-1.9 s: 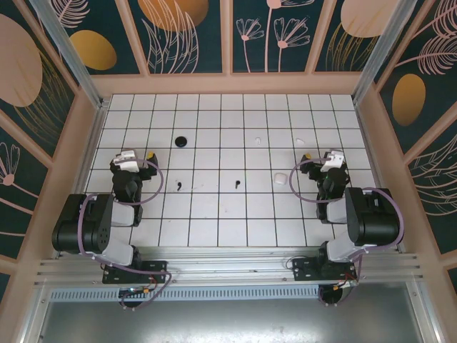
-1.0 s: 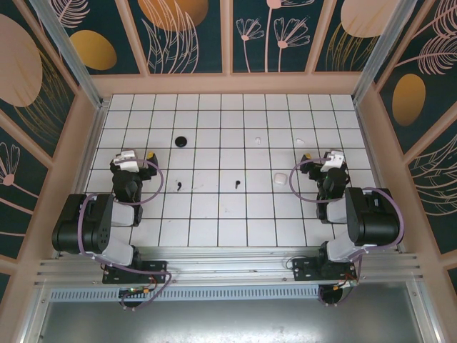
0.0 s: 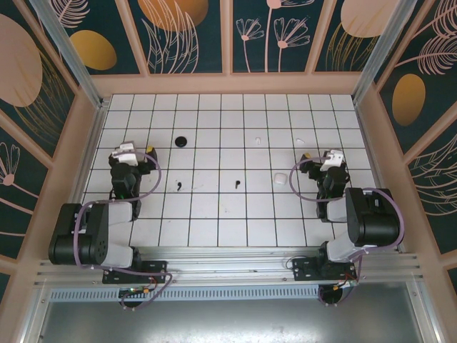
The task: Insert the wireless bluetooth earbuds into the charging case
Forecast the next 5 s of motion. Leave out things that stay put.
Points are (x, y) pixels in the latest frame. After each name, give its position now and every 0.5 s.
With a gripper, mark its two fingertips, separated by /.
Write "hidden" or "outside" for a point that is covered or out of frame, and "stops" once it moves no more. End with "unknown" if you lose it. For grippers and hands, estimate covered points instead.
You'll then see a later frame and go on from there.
robot's left gripper: (122, 151)/(148, 147) (129, 144)/(150, 140) (194, 167)/(214, 170) (208, 169)/(225, 172) (212, 171)/(229, 174) (213, 172)/(228, 176) (223, 173)/(236, 179) (242, 162)/(254, 172) (246, 155)/(256, 161) (248, 151)/(256, 157) (249, 149)/(252, 152)
robot's right gripper: (309, 154)/(333, 158) (308, 138)/(328, 148) (278, 171)/(297, 179) (275, 178)/(291, 184) (278, 181)/(291, 185) (280, 181)/(289, 184) (269, 169)/(278, 173) (246, 147)/(255, 152) (245, 146)/(253, 151) stops

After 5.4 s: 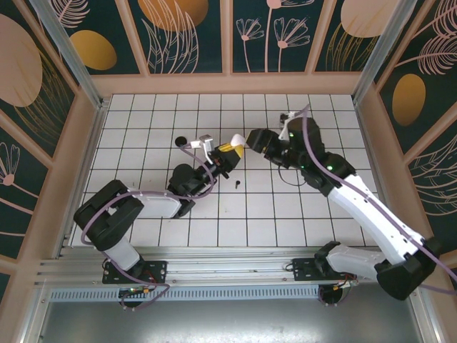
white charging case: (238, 141) (235, 141) (235, 138) (231, 138) (231, 126) (228, 134) (228, 142) (229, 145) (230, 148) stops
robot's left gripper: (239, 145)/(241, 146) (236, 143)/(237, 145) (237, 141)/(238, 143) (235, 139)/(236, 143) (197, 133)/(213, 142) (208, 139)/(224, 152) (216, 140)/(228, 157) (223, 143)/(229, 153) (229, 150)/(232, 157) stops
robot's right gripper: (248, 138)/(260, 145) (249, 128)/(255, 131) (240, 135)/(242, 135) (237, 135)/(238, 135) (236, 123)/(238, 122) (232, 130)/(233, 129) (233, 139)/(233, 137) (234, 144)/(235, 142) (235, 146)/(236, 144) stops

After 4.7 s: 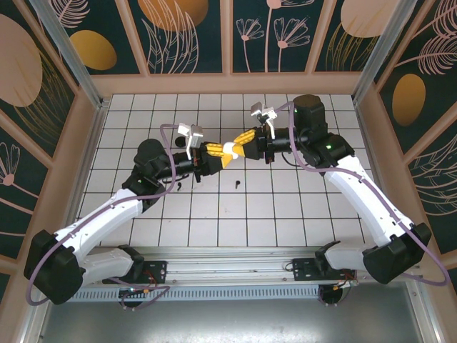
white charging case: (231, 150) (227, 148) (228, 153) (225, 154) (226, 158) (226, 161) (227, 164) (227, 165) (228, 165) (230, 165) (235, 163)
robot's left gripper: (230, 152)/(231, 155) (227, 150)/(228, 153) (225, 157)/(227, 159) (223, 157)/(224, 159) (224, 161)/(225, 163) (224, 164)/(226, 167) (225, 167)/(226, 169) (225, 168)/(227, 170) (225, 168)/(227, 170) (227, 167)/(229, 169) (232, 166)/(234, 168)
robot's right gripper: (234, 147)/(235, 145) (230, 146)/(233, 140) (234, 138)/(239, 135) (253, 126)/(260, 126) (258, 133)/(264, 134) (252, 132)/(259, 133) (254, 139)/(261, 138) (255, 140)/(262, 140) (256, 139)/(261, 139) (257, 139)/(259, 139) (258, 127)/(260, 127)

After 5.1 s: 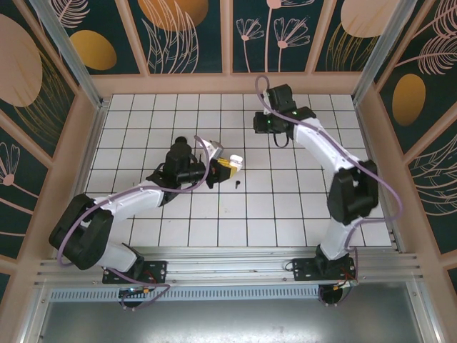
white charging case: (236, 163) (233, 160) (231, 157) (229, 156) (227, 155) (226, 155) (226, 155) (226, 156) (228, 159) (232, 161) (237, 161)
white earbud: hidden hidden hidden hidden hidden hidden (223, 154) (223, 155) (225, 158) (230, 160) (235, 159)
robot's left gripper: (233, 166)/(234, 168) (234, 162)/(235, 164) (230, 161)/(230, 163) (227, 159)/(228, 162) (227, 158)/(228, 160) (226, 158)/(227, 160) (226, 158)/(227, 160) (225, 160)/(226, 162) (227, 162)/(228, 164) (230, 165)/(232, 167) (235, 164)/(236, 166)
robot's right gripper: (257, 124)/(258, 124) (237, 134)/(238, 134) (233, 145)/(234, 144) (227, 148)/(228, 147) (225, 150)/(226, 149) (221, 153)/(227, 148) (221, 142)/(229, 137) (249, 123)/(259, 121) (275, 137)/(282, 137) (293, 128)/(300, 129) (297, 129)/(305, 131)

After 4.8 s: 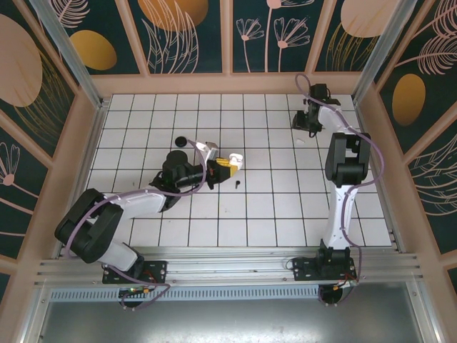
robot's right gripper: (296, 126)/(305, 128) (297, 135)/(303, 138) (296, 137)/(303, 140) (294, 141)/(300, 144) (293, 142)/(299, 145) (297, 136)/(303, 139) (299, 137)/(304, 140) (298, 139)/(303, 142) (299, 140)/(302, 141) (295, 141)/(297, 142) (284, 131)/(286, 132)

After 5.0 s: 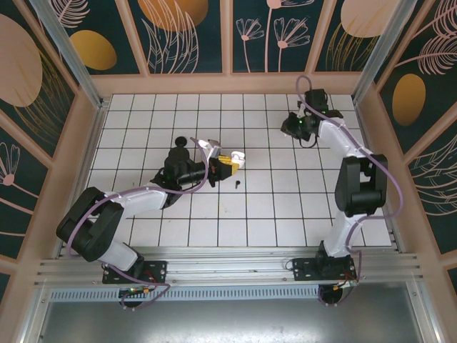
white charging case: (238, 159) (236, 143) (237, 139) stops
white earbud: (236, 157) (234, 140) (235, 137) stops
robot's left gripper: (235, 163)/(237, 164) (235, 146)/(237, 148) (235, 141)/(237, 143) stops
robot's right gripper: (283, 130)/(285, 131) (257, 124)/(260, 125) (250, 127)/(252, 128) (246, 130)/(248, 131) (244, 129)/(246, 130) (242, 130)/(244, 131) (242, 128)/(244, 129) (241, 127)/(243, 128) (242, 127)/(244, 128) (242, 127)/(244, 128) (240, 130)/(242, 131)

